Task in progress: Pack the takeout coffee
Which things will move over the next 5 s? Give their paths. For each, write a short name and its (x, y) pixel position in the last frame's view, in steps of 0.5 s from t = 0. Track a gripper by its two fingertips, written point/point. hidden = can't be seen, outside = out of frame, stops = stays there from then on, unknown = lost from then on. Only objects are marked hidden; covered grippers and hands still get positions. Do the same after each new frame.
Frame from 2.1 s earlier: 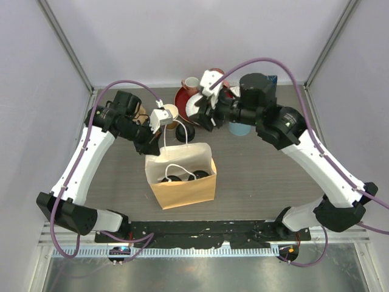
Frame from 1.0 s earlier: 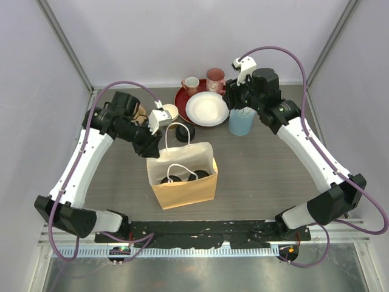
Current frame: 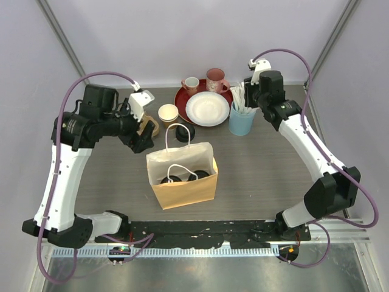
white wrapped straw: (243, 105) (243, 105) (243, 105) (243, 104) (243, 101) (249, 84) (235, 97) (201, 141) (198, 155) (198, 162) (198, 162)
robot's left gripper: (140, 129)/(154, 144) (117, 120)/(136, 130) (117, 119)/(137, 129) (119, 119)/(138, 130) (120, 120)/(139, 131) (122, 123)/(140, 134) (123, 123)/(141, 133) stops
robot's right gripper: (245, 97)/(252, 95) (242, 105)/(248, 103) (244, 104)/(247, 103) (246, 101)/(247, 101) (249, 93)/(250, 93) (251, 78)/(252, 78) (242, 75)/(243, 74) (207, 130)/(207, 130) (189, 142)/(189, 141) (191, 140)/(196, 125) (238, 85)/(245, 84)

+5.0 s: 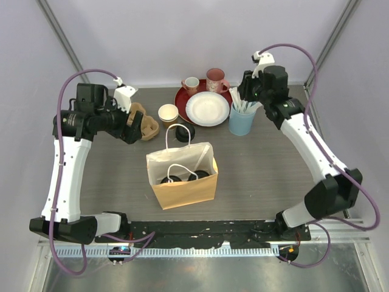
white wrapped straw: (246, 108) (246, 108) (246, 108) (248, 104) (255, 83) (212, 116) (194, 148) (197, 154) (195, 166) (194, 169) (194, 169)
robot's left gripper: (124, 125)/(142, 135) (125, 127)/(142, 137) (126, 127)/(143, 138) (126, 127)/(143, 138) (127, 127)/(144, 137) (127, 127)/(144, 137) (127, 127)/(144, 137) (127, 128)/(144, 138) (125, 127)/(143, 136) (109, 134)/(129, 135) (111, 143)/(130, 140)
robot's right gripper: (238, 89)/(245, 88) (244, 99)/(250, 99) (244, 101)/(248, 101) (249, 96)/(249, 96) (264, 70)/(264, 70) (227, 97)/(227, 97) (195, 137)/(195, 136) (194, 142)/(197, 134) (211, 110)/(226, 95) (270, 110)/(292, 113) (273, 133)/(292, 137)

